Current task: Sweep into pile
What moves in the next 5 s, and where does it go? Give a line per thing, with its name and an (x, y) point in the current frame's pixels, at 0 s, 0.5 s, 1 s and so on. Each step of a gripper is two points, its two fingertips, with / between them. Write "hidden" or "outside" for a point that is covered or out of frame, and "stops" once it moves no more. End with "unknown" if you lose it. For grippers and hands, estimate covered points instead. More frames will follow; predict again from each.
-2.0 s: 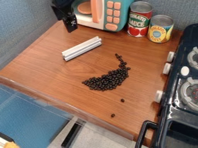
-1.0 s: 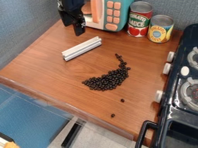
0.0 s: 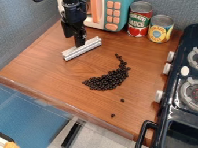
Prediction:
silver aluminum bar: (82, 49) (82, 49) (82, 49) (80, 47) (80, 48) (90, 40) (102, 50) (117, 69) (125, 83) (132, 94) (132, 96)
black robot gripper: (69, 36)/(80, 46) (72, 37)/(83, 47) (72, 41)/(83, 50) (73, 43)/(80, 50) (74, 45)/(80, 50) (82, 37)/(89, 43) (94, 47)/(102, 53) (109, 66)/(119, 72) (118, 82)/(128, 87) (124, 95)/(135, 100) (123, 98)/(134, 103)

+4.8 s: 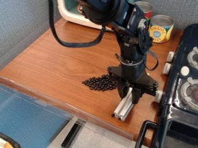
silver aluminum bar: (132, 96) (130, 96) (125, 96) (122, 95) (114, 89) (107, 84) (110, 81) (115, 77) (117, 85) (114, 91) (116, 83)
single dark bean: (113, 116) (113, 116) hidden hidden hidden (98, 116) (97, 118) stops
black robot gripper: (124, 98)/(135, 103) (122, 98)/(133, 103) (118, 98)/(129, 103) (115, 96)/(125, 102) (107, 89)/(116, 95) (99, 83)/(107, 89) (102, 79)/(111, 85) (107, 76)/(117, 81) (109, 85)/(119, 90) (106, 92)/(117, 97) (107, 84)/(117, 89)

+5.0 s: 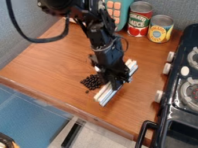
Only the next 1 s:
silver aluminum bar: (116, 83) (99, 63) (81, 43)
black robot gripper: (107, 84)/(117, 89) (91, 64)/(100, 69) (75, 45)/(84, 49)

